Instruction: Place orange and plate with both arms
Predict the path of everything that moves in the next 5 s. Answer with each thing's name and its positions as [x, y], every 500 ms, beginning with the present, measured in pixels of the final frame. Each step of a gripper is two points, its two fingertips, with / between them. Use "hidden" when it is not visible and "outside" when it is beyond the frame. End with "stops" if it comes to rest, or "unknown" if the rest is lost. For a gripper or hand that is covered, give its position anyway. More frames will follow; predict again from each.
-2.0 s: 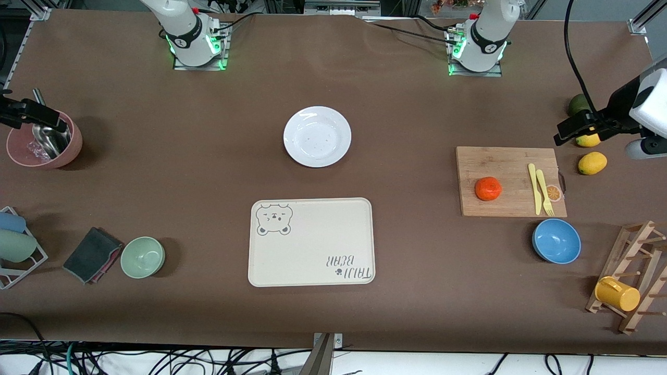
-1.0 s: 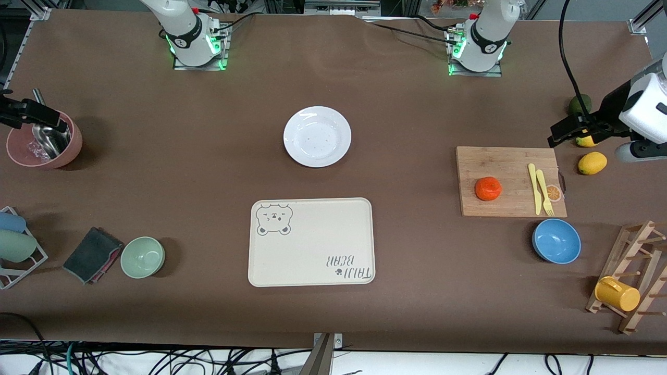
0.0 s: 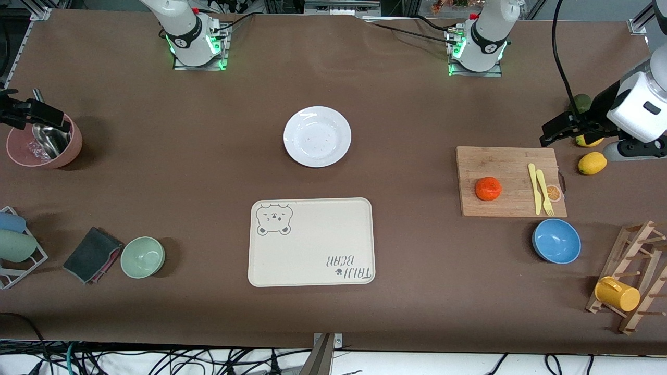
robot's left gripper: [543, 142]/[584, 140] [545, 144]/[586, 142] [548, 146]/[588, 144] [561, 149]/[601, 144] [572, 150]/[612, 144] [566, 150]/[607, 147] [562, 151]/[602, 149] [555, 145]/[595, 143] [529, 153]/[563, 150] [503, 161]/[533, 159] [480, 171]/[507, 168]

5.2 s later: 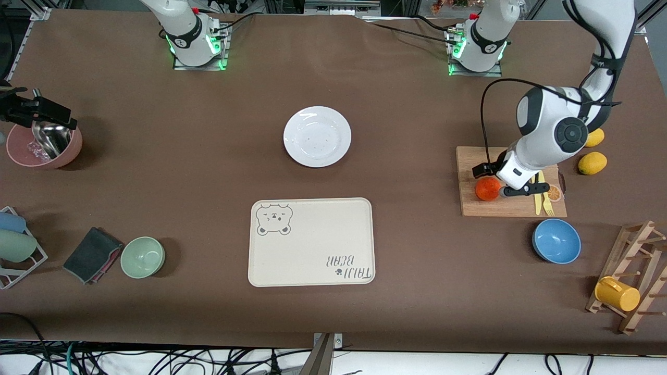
orange: [488, 189] [488, 189] [488, 189] [488, 190] [483, 190] [429, 168] [385, 152] [344, 137] [318, 129] stops
robot's left gripper: [476, 175]/[503, 172] [475, 182]/[502, 178] [475, 186]/[501, 182] [477, 187]/[496, 184] [476, 188]/[496, 186] [424, 163]/[446, 163] [351, 146]/[372, 145] [316, 133]/[336, 130] [306, 124]/[325, 120] [306, 127]/[325, 122] [303, 129]/[328, 123]

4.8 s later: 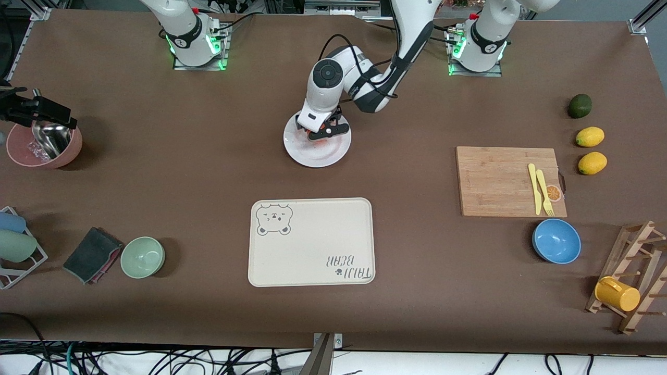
orange: [317, 130] [317, 130] [317, 130] [317, 130] [317, 130] [317, 130] [317, 130] [317, 130] [318, 128] [320, 132] [301, 162]
white plate: [317, 136] [317, 136] [317, 136] [317, 136] [317, 136] [317, 136] [317, 136] [317, 136] [319, 136] [322, 141] [301, 171]
robot's left gripper: [305, 128]/[326, 123] [305, 130]/[330, 123] [369, 139]/[399, 129] [469, 138]/[505, 134] [546, 118]/[588, 122] [581, 109]/[624, 114] [570, 110]/[612, 113] [564, 127]/[607, 130] [560, 124]/[603, 125] [567, 116]/[612, 117] [575, 114]/[620, 114]
robot's right gripper: [33, 123]/[73, 125] [35, 123]/[76, 125] [101, 129]/[135, 126] [187, 137]/[209, 135] [262, 139]/[283, 134] [276, 146]/[292, 139] [284, 147]/[297, 139] [291, 143]/[299, 138] [299, 139]/[300, 138] [301, 144]/[302, 143] [282, 165]/[283, 165]

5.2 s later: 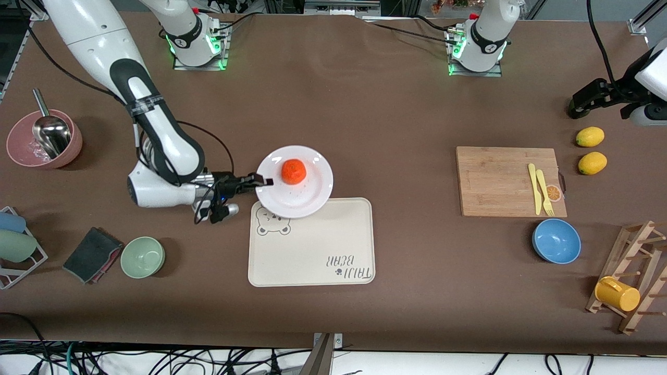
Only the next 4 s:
orange: [294, 172] [304, 214] [318, 232] stops
white plate: [294, 181] [302, 225] [316, 244] stops
robot's right gripper: [272, 181]/[272, 181] [279, 226]/[279, 225] [296, 238]/[297, 237] [284, 242]/[292, 240] [253, 248]/[275, 237] [181, 243]/[209, 231] [72, 187]/[112, 178] [25, 121]/[67, 122] [42, 109]/[84, 109]

